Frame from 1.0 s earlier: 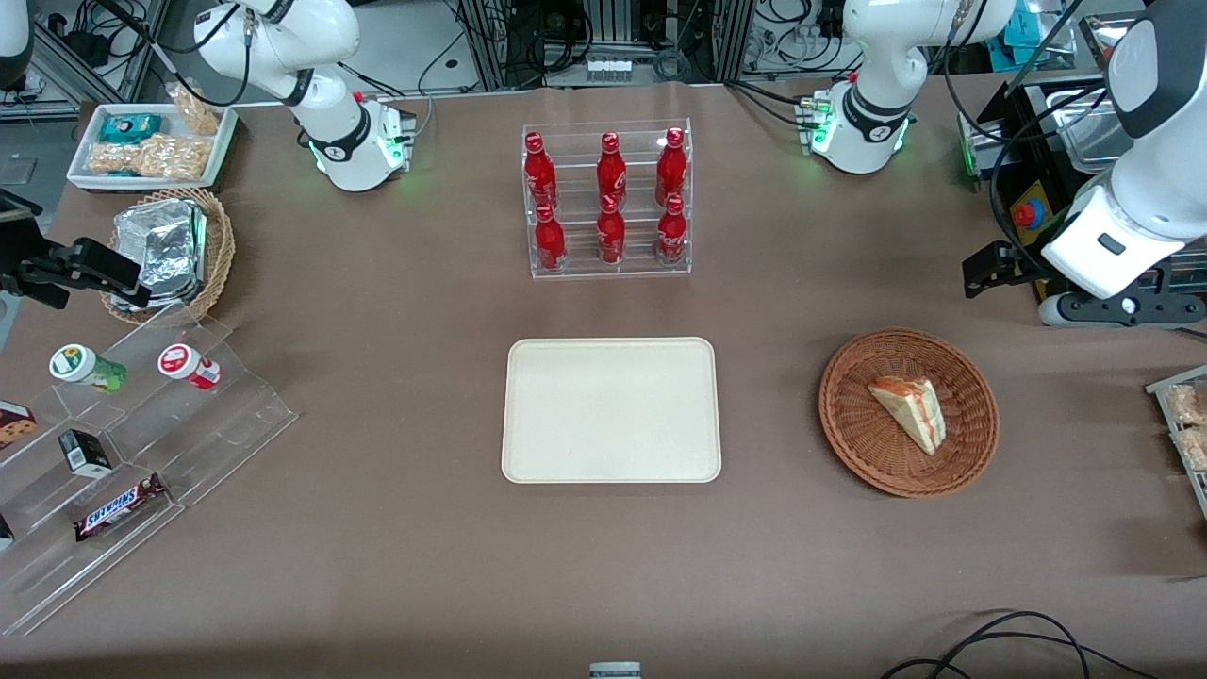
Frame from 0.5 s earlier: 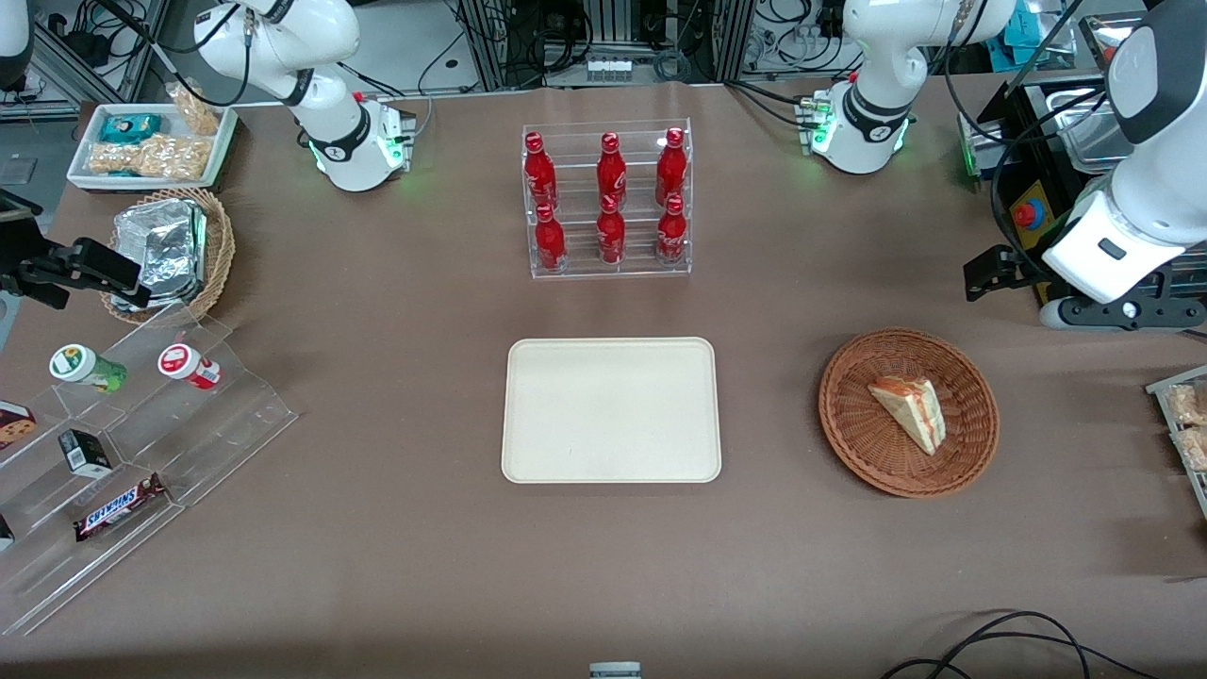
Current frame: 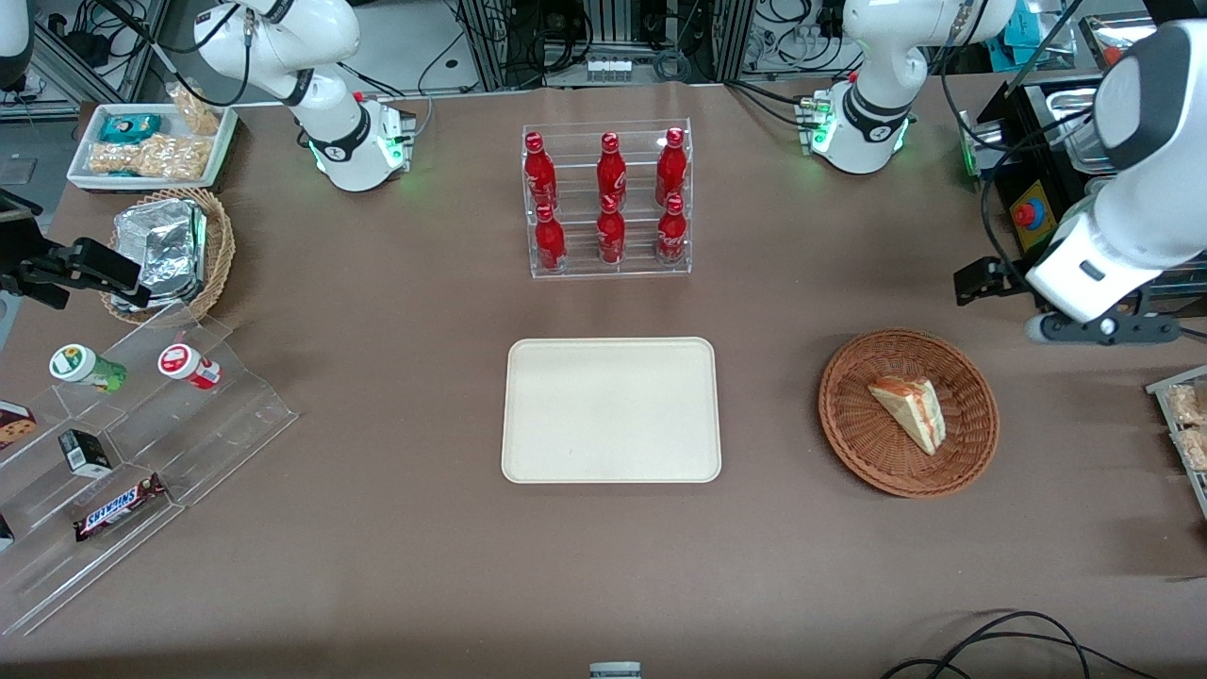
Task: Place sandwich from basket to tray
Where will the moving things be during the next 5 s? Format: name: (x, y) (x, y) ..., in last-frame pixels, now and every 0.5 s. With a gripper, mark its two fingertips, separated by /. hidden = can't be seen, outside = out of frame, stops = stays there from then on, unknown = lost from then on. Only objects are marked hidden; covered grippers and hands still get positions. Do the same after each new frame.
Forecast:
triangular sandwich: (911, 409) (911, 409) (911, 409) (912, 408) (916, 399) (852, 394) (707, 418) (622, 402) (609, 402) stops
gripper: (962, 298)/(1034, 299) (924, 350)/(986, 350) (915, 390)/(963, 368) (903, 416)/(934, 381) (915, 398)/(926, 385) (858, 386)/(865, 381) (710, 399)/(718, 396) (625, 383)/(633, 382) (610, 382)/(618, 382) (601, 388)/(628, 385) (638, 386)/(696, 375)

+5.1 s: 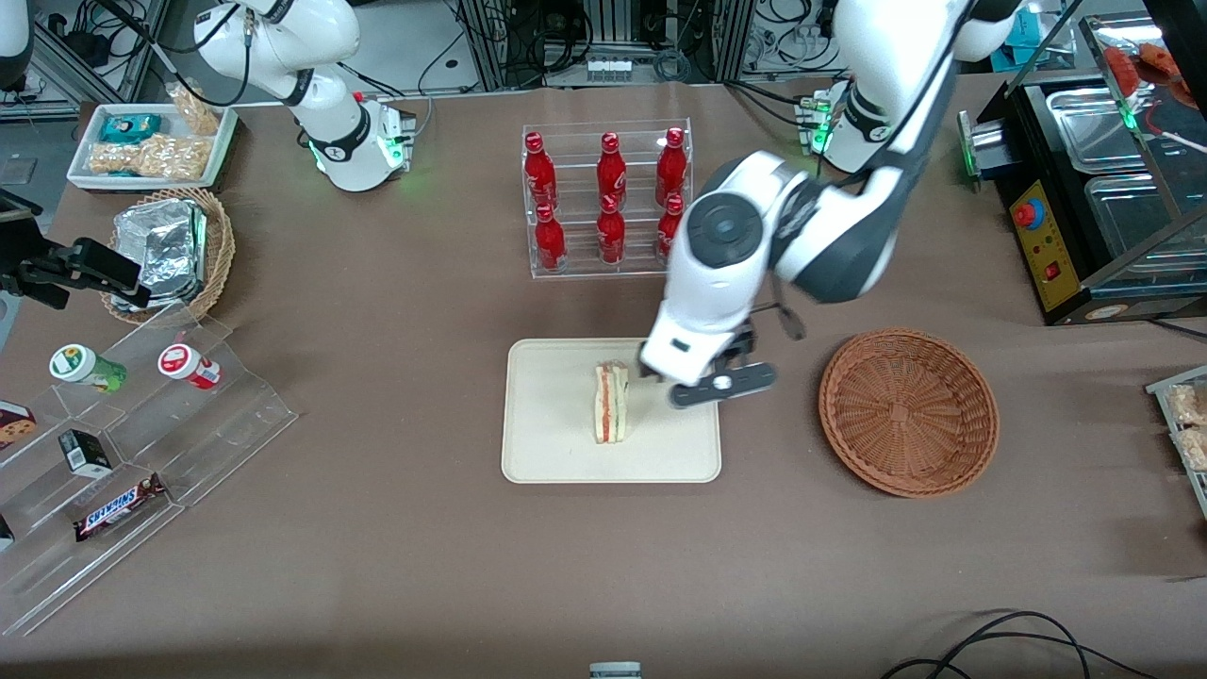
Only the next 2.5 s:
gripper: (663, 378)/(722, 363) (778, 393)/(835, 369) (874, 338)/(934, 318) (922, 274)/(990, 268) (975, 279)/(1049, 277) (993, 291)/(1068, 289)

